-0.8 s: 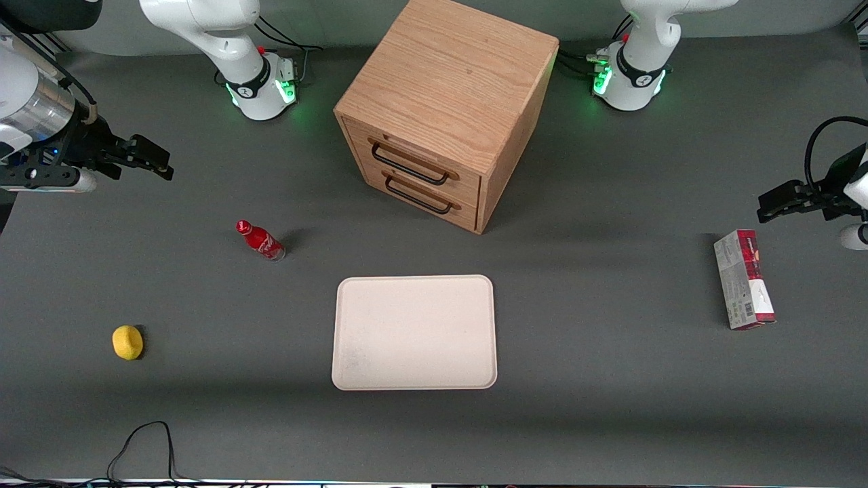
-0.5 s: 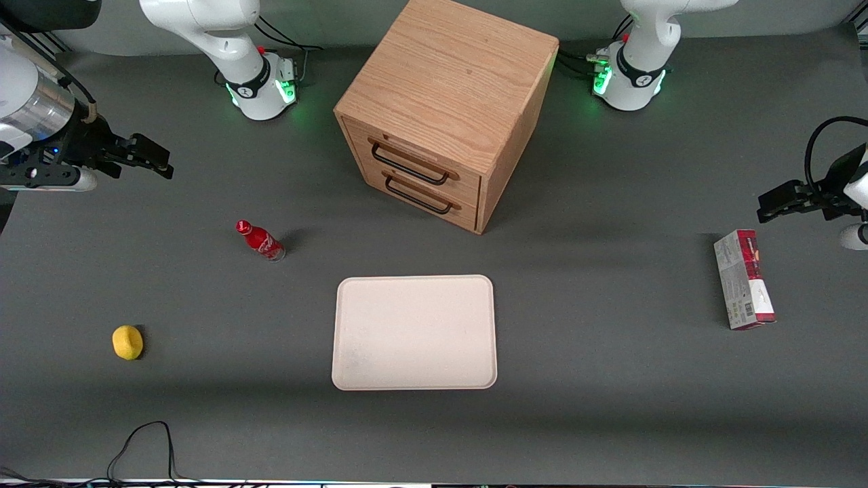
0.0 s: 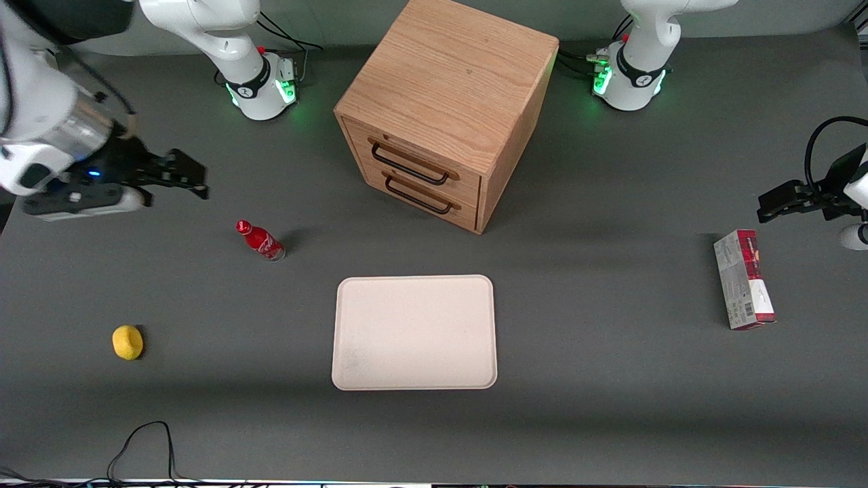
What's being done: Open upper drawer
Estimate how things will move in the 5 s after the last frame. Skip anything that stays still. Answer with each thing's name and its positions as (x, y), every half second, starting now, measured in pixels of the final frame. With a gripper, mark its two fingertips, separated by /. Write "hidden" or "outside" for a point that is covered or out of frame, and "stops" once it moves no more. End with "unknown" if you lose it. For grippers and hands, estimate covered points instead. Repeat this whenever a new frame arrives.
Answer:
wooden upper drawer with black handle: (439, 114) (439, 114) (439, 114) (439, 114) (439, 114) (439, 114) (439, 114) (437, 119) (422, 144) (407, 171) (391, 199)
gripper: (153, 201)/(205, 195) (285, 182)/(332, 157) (349, 163)/(377, 122) (372, 187)/(389, 145) (385, 193)/(401, 153) (388, 200)/(403, 160) (390, 206)/(404, 167) (388, 213)/(400, 173) (364, 244)/(378, 204) (343, 269)/(361, 229) (311, 294)/(333, 255)

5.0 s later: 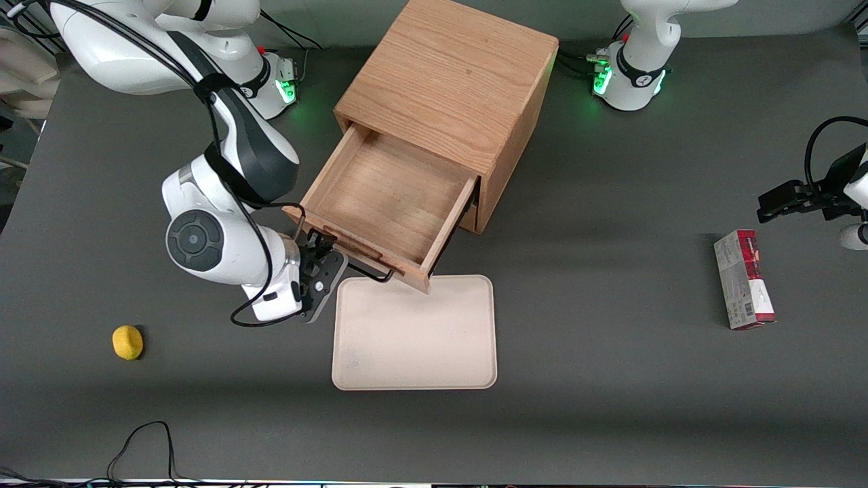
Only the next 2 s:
gripper: (311, 294)/(333, 255) (280, 318)/(309, 277) (169, 315)/(212, 281) (103, 229)/(151, 214) (106, 153)/(154, 152)

